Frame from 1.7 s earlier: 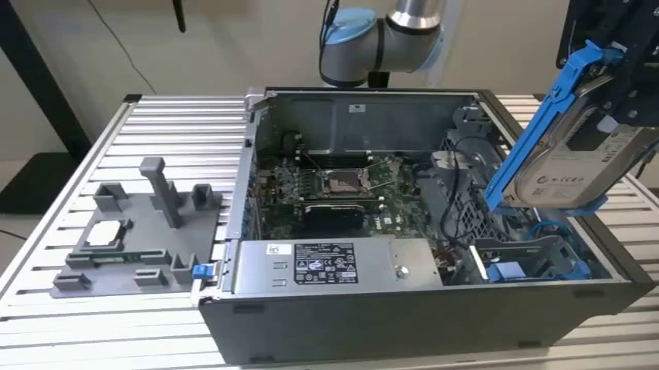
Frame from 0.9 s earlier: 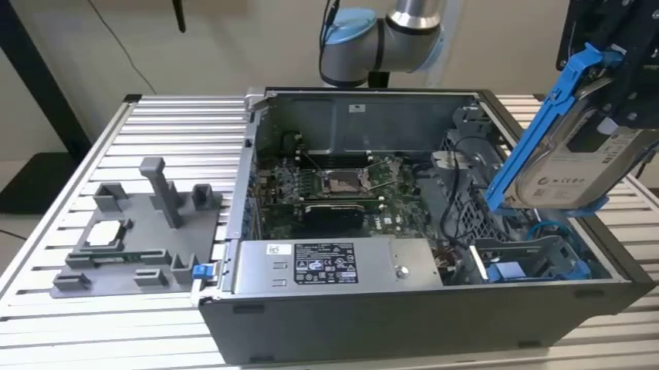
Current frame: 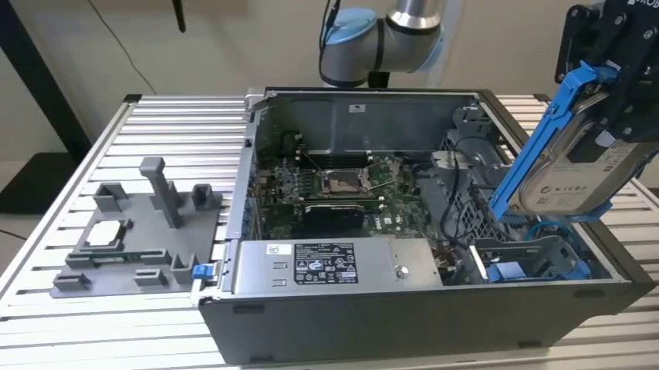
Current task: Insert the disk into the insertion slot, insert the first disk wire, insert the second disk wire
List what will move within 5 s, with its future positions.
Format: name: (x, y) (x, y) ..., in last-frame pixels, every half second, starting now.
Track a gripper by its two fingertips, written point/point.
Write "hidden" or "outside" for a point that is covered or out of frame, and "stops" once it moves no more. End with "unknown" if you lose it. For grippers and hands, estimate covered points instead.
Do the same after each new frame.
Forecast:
hard disk in blue caddy: (586, 152) (584, 155) (581, 158) (579, 162) (577, 164) (575, 169) (571, 174) (568, 178) (565, 183) stops
gripper: (571, 150)/(571, 150) (568, 154)/(568, 154) (567, 156)/(567, 156) (565, 159)/(565, 159) (563, 161)/(563, 161) (561, 165)/(561, 165) (557, 170)/(557, 170) (552, 178)/(552, 178) (550, 183)/(550, 183) stops

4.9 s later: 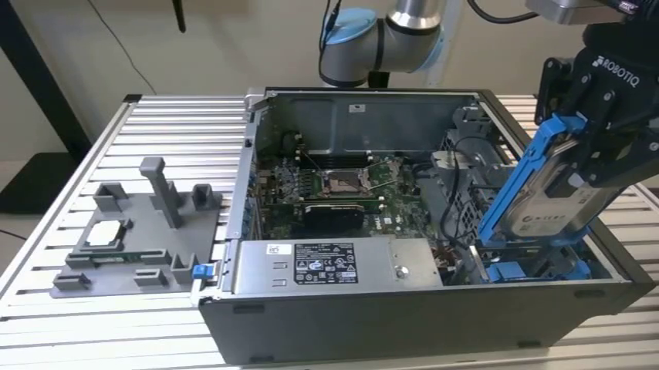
hard disk in blue caddy: (564, 185) (564, 186) (563, 188) (562, 189) (561, 191) (560, 193) (557, 196) (557, 199) (556, 203) (554, 207) (551, 212)
gripper: (549, 185)/(549, 185) (549, 186)/(549, 186) (548, 187)/(548, 187) (546, 189)/(546, 189) (545, 191)/(545, 191) (544, 193)/(544, 193) (542, 196)/(542, 196) (543, 199)/(543, 199) (543, 203)/(543, 203) (543, 206)/(543, 206) (539, 212)/(539, 212)

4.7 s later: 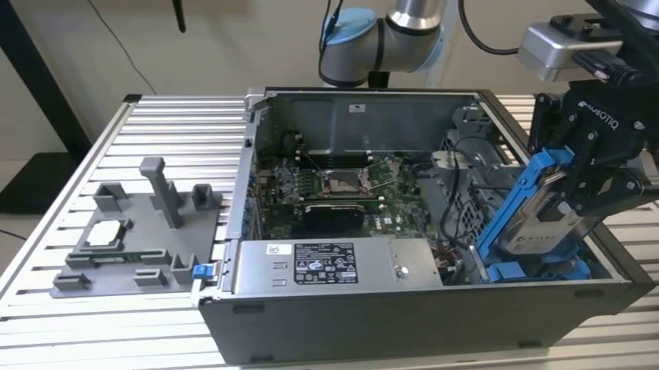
hard disk in blue caddy: (553, 209) (549, 214) (545, 220) (543, 222) (535, 233) (511, 274) stops
gripper: (542, 208)/(542, 208) (537, 214)/(537, 214) (533, 219)/(533, 219) (530, 222)/(530, 222) (529, 222)/(529, 222) (517, 184)/(559, 246) (520, 180)/(563, 242) (523, 173)/(568, 236) (527, 168)/(573, 231) (526, 164)/(572, 227) (519, 161)/(561, 222)

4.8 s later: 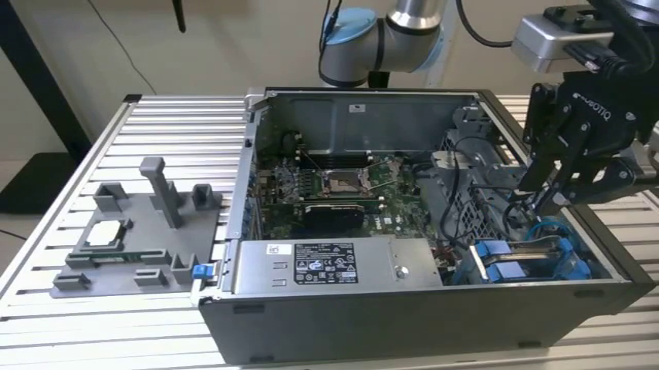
gripper: (522, 163)/(567, 224) (514, 159)/(555, 218) (512, 155)/(550, 214) (512, 155)/(550, 215) (511, 156)/(551, 215) (510, 157)/(549, 217) (518, 189)/(518, 189) stops

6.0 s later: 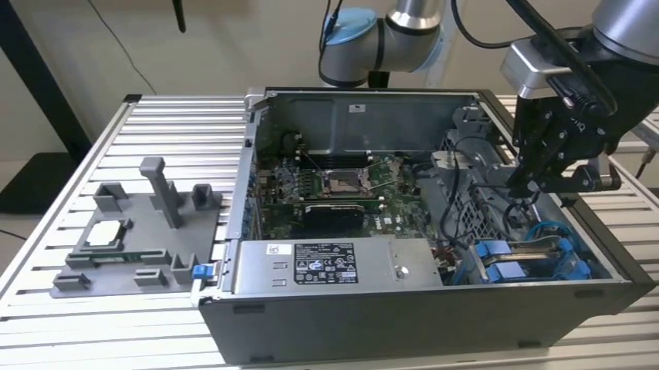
gripper: (518, 191)/(518, 191) (523, 201)/(523, 201) (529, 210)/(529, 210) (534, 219)/(534, 219) (536, 222)/(536, 222) (536, 221)/(536, 221) (537, 223)/(537, 223) (541, 227)/(541, 227) stops

